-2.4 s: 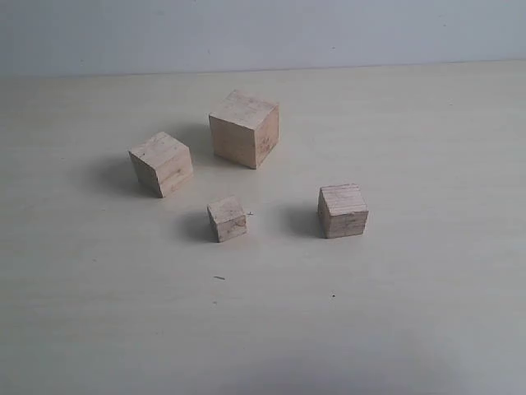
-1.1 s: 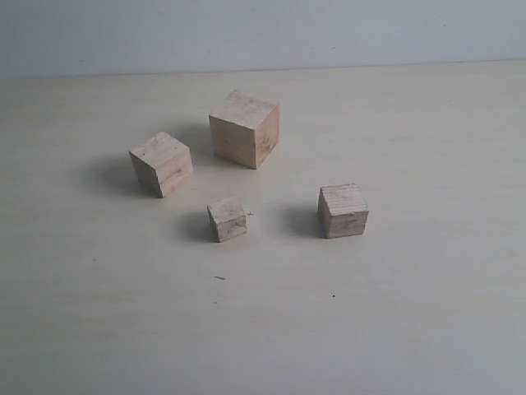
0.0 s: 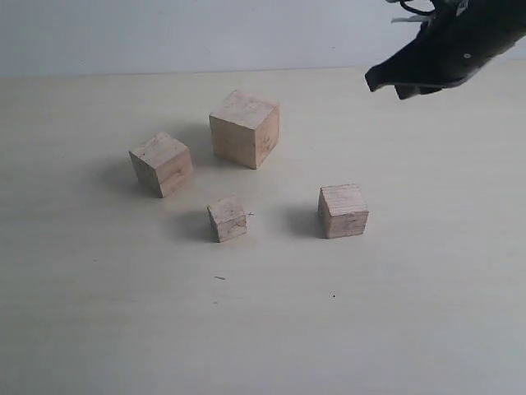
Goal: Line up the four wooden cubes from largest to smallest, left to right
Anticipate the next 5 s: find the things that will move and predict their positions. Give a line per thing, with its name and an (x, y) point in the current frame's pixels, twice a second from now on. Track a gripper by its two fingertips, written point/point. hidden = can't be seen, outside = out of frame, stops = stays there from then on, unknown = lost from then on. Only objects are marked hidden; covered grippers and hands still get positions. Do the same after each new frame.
largest wooden cube: (244, 129) (244, 129) (244, 129) (244, 129) (244, 129) (244, 129) (244, 129) (235, 119) (188, 89) (162, 130) (135, 170)
robot's right gripper: (400, 88)/(400, 88) (386, 11)/(386, 11) (335, 12)/(339, 11) (273, 57)/(280, 52) (232, 90)/(263, 58) (221, 107)/(255, 72) (228, 132)/(261, 97) (230, 127)/(257, 99) (150, 93)/(170, 55) (57, 180)/(76, 127) (89, 205)/(105, 157)

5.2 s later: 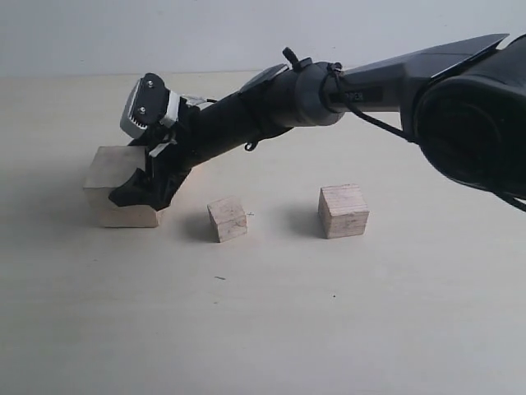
largest wooden cube: (125, 187) (142, 184) (157, 182) stops
second-largest wooden cube: (164, 160) (178, 149) (190, 140) (192, 138) stops
robot's right gripper: (111, 199)/(128, 154) (151, 194)/(161, 154) (148, 191)/(163, 154) (147, 187)/(161, 142) (149, 121)/(171, 71) (210, 93)/(235, 51) (195, 120)/(215, 80) (189, 131)/(205, 93) (192, 137)/(206, 103) (193, 143)/(208, 109) (196, 141)/(207, 114)

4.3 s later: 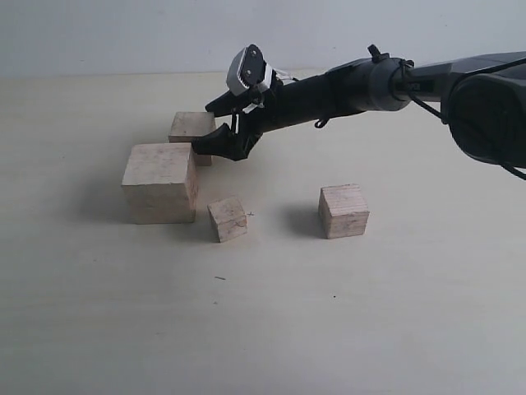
second-largest wooden cube: (192, 138) (191, 139) (201, 137) (227, 132) (237, 168) (230, 182) (217, 193) (210, 193) (210, 187) stops
smallest wooden cube: (227, 219) (227, 219) (227, 219) (227, 219) (226, 221) (222, 231) (220, 235) stops
robot's right gripper: (194, 146)/(208, 112) (196, 139)/(207, 112) (205, 136)/(215, 107) (227, 125)/(231, 93) (240, 177)/(240, 145) (241, 194)/(237, 163) (226, 198)/(225, 166) (222, 197)/(225, 166) (222, 191)/(227, 160) (221, 192)/(226, 161) (223, 178)/(229, 139)

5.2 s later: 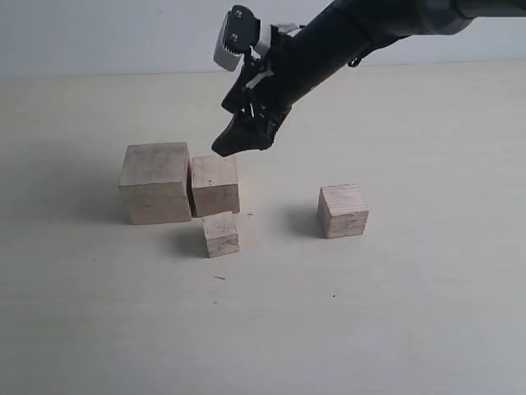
second-smallest wooden cube: (343, 211) (343, 211) (343, 211) (343, 211) (337, 196) (310, 176) (276, 178) (265, 183) (260, 186) (256, 184) (255, 184)
robot's right gripper: (217, 151)/(226, 110) (306, 142)/(307, 141) (344, 173)/(351, 172) (313, 198)/(371, 191) (322, 224)/(363, 217) (317, 158)/(342, 134) (287, 202)/(289, 171) (272, 204)/(271, 172) (267, 209)/(266, 177) (267, 203)/(265, 171) (268, 204)/(264, 172)

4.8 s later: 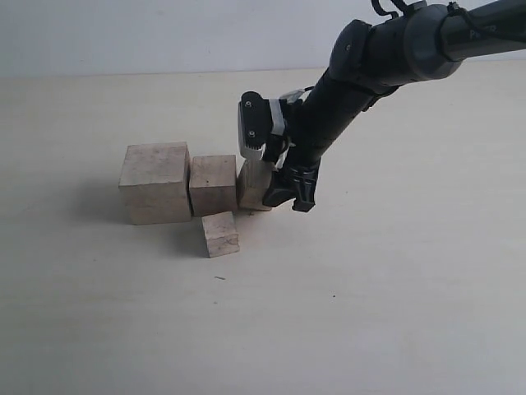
second-largest wooden cube: (213, 186) (208, 186) (207, 186) (207, 186) (207, 186) (207, 186) (207, 186) (207, 186) (204, 186) stops
second-smallest wooden cube: (256, 184) (252, 184) (251, 184) (251, 176) (251, 188) (251, 187) (251, 187) (251, 187) (247, 188) (243, 189) (242, 189)
robot's right gripper: (268, 204)/(265, 172) (263, 204)/(259, 171) (262, 203)/(258, 171) (260, 196)/(259, 164) (258, 200)/(259, 162) (253, 183)/(264, 147) (270, 178)/(291, 148) (290, 183)/(315, 153) (277, 196)/(304, 171) (266, 193)/(296, 171) (278, 189)/(306, 165)

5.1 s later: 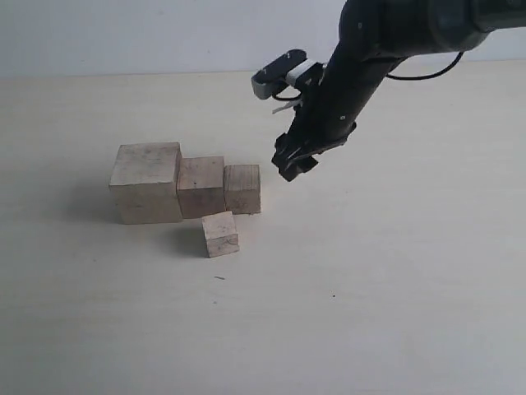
smallest wooden cube: (220, 235) (220, 235) (220, 235) (220, 235) (222, 233) (247, 204) (321, 117) (310, 143) (298, 169) (281, 188) (281, 191)
robot's right gripper: (284, 176)/(314, 151) (284, 138)/(284, 138) (195, 242)/(217, 236) (196, 238)/(250, 225) (199, 249)/(244, 237) (214, 231)/(251, 214) (352, 101)/(384, 81) (353, 162)/(356, 137) (313, 181)/(307, 154) (297, 199)/(292, 173) (296, 203)/(291, 176)

